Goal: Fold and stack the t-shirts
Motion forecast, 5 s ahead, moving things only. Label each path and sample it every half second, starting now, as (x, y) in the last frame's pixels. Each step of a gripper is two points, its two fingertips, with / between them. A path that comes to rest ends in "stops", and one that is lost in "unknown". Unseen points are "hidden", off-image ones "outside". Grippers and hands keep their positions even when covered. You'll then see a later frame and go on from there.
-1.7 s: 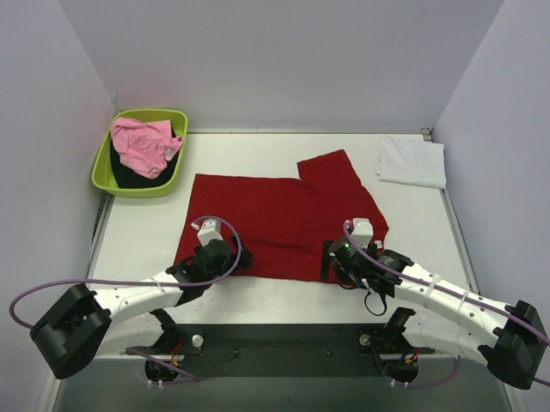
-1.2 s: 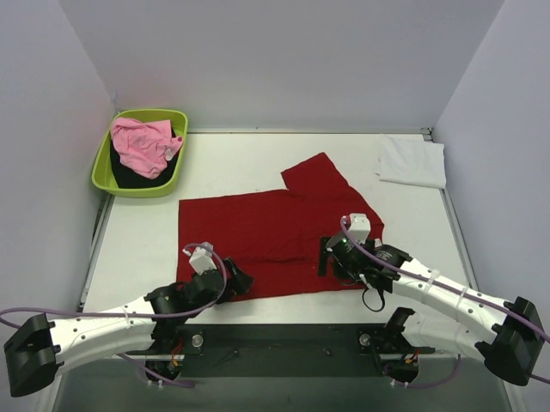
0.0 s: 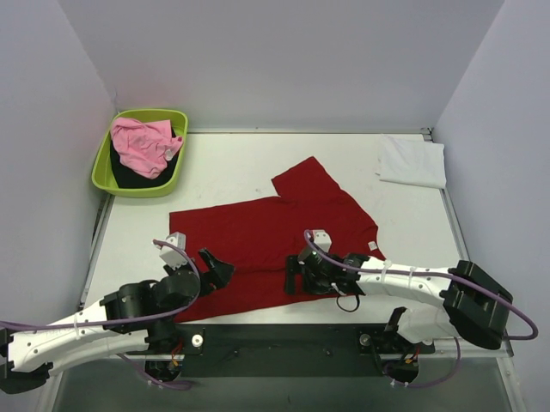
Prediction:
dark red t-shirt: (278, 247) (280, 249) (282, 252) (283, 253) (283, 253) (283, 254) (284, 260) stops
robot's left gripper: (209, 274)/(233, 266) (205, 275)/(230, 267) (205, 275)/(230, 267) (203, 273)/(228, 265) (202, 273)/(228, 265) (202, 272)/(227, 265) (198, 273)/(224, 265) (192, 257)/(222, 249) (181, 223)/(207, 209) (174, 213)/(197, 199) (180, 207)/(199, 199)
robot's right gripper: (284, 291)/(308, 288) (287, 308)/(312, 304) (284, 316)/(310, 310) (315, 271)/(343, 271) (321, 268)/(348, 271) (321, 273)/(347, 277) (317, 286)/(344, 291) (318, 263)/(348, 269) (324, 203)/(354, 211) (326, 196)/(353, 205) (323, 201)/(349, 209)

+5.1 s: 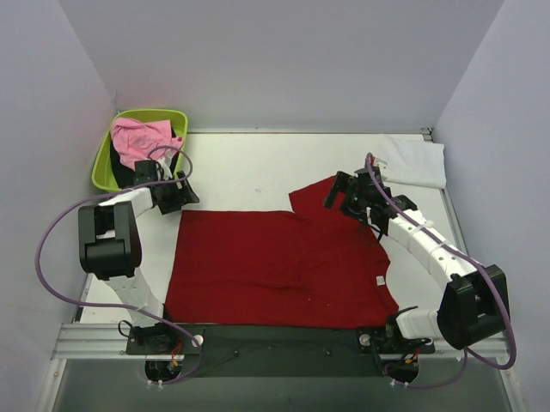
robot's left gripper: (180, 208)/(199, 199) (178, 211)/(196, 204) (177, 214)/(192, 210) (180, 213)/(186, 212) (188, 213)/(191, 212) stops
robot's right gripper: (323, 202)/(348, 211) (320, 202)/(345, 211) (322, 203)/(346, 212) (323, 205)/(347, 214) (323, 206)/(347, 215) (322, 205)/(346, 215) (326, 181)/(348, 192) (330, 172)/(348, 181) (327, 168)/(342, 175) (328, 175)/(337, 179) (330, 178)/(335, 180)

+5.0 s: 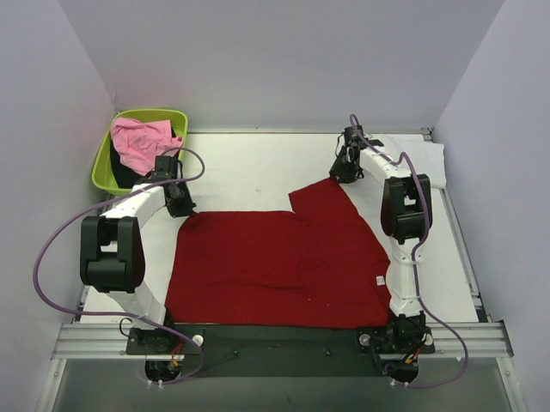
dark red t-shirt: (284, 264) (284, 264) (284, 264) (282, 267) (281, 274) (281, 280) (281, 284) stops
robot's left gripper: (192, 214)/(192, 214) (192, 214)/(192, 214) (190, 210)/(190, 210) (181, 213)/(181, 213) (173, 227)/(173, 227) (170, 236)/(170, 236) (167, 237)/(167, 237) (171, 241)/(171, 241) (172, 258)/(175, 256) (171, 265)/(187, 252) (189, 244)/(201, 232)
robot's right gripper: (330, 178)/(335, 180) (330, 180)/(330, 180) (345, 181)/(345, 181) (366, 192)/(366, 192) (375, 212)/(375, 212) (367, 244)/(367, 244) (362, 269)/(362, 269) (366, 281)/(366, 281) (360, 275)/(373, 279) (350, 264)/(377, 270) (325, 249)/(350, 252)

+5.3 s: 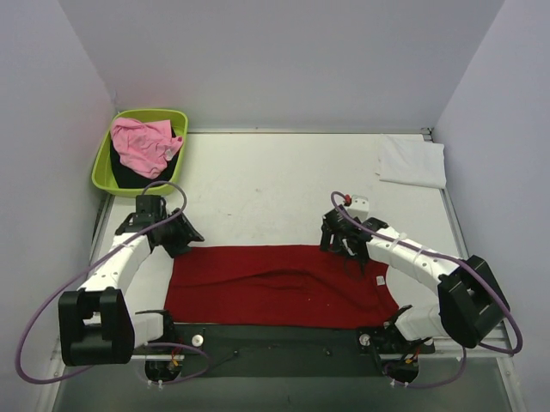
dark red t-shirt: (281, 286) (281, 283) (281, 266) (280, 250) (280, 249) (280, 249) (280, 249) (280, 248) (280, 249) (281, 252) (281, 253)
robot's left gripper: (190, 250)/(203, 239) (195, 255)/(208, 245) (200, 235)/(212, 224) (199, 222)/(210, 212) (192, 225)/(205, 215) (191, 215)/(204, 205) (191, 217)/(204, 207) (190, 218)/(203, 208) (190, 227)/(203, 217) stops
robot's right gripper: (325, 248)/(349, 252) (327, 251)/(350, 256) (325, 233)/(347, 239) (324, 218)/(346, 223) (321, 215)/(343, 219) (320, 220)/(332, 222) (323, 224)/(325, 225) (323, 229)/(323, 229) (325, 256)/(325, 256) (311, 274)/(336, 271) (331, 241)/(354, 243)

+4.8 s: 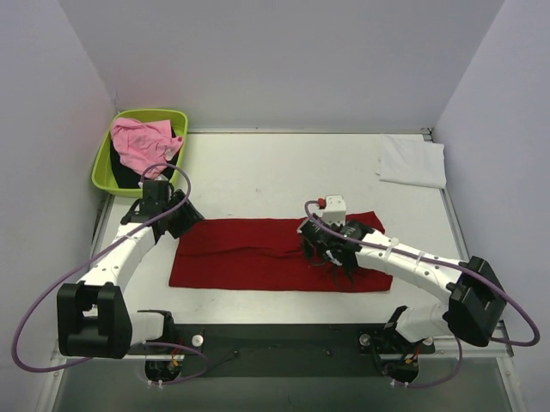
robot's right gripper: (311, 250)/(337, 249) (343, 249)/(364, 252) (339, 248)/(359, 251) (333, 247)/(351, 251) (340, 249)/(341, 249) (330, 259)/(330, 259) (326, 276)/(334, 276) (304, 267)/(320, 266) (299, 274)/(311, 272) (303, 271)/(312, 270) (310, 273)/(310, 273)

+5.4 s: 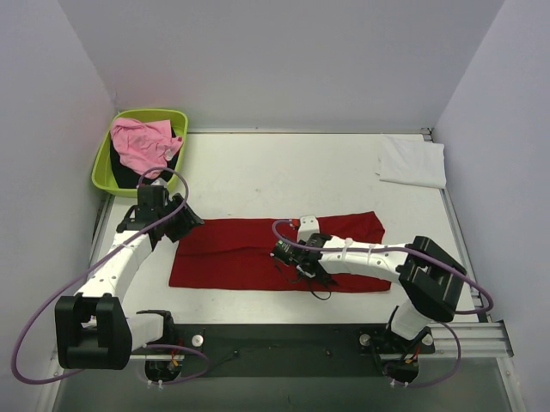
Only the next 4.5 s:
robot's right gripper: (307, 272)/(307, 272) (301, 272)/(301, 272) (286, 274)/(310, 270) (252, 243)/(276, 238) (241, 245)/(264, 239) (244, 253)/(266, 247) (250, 255)/(271, 248) (310, 222)/(338, 227) (309, 221)/(334, 229) (306, 212)/(330, 221)

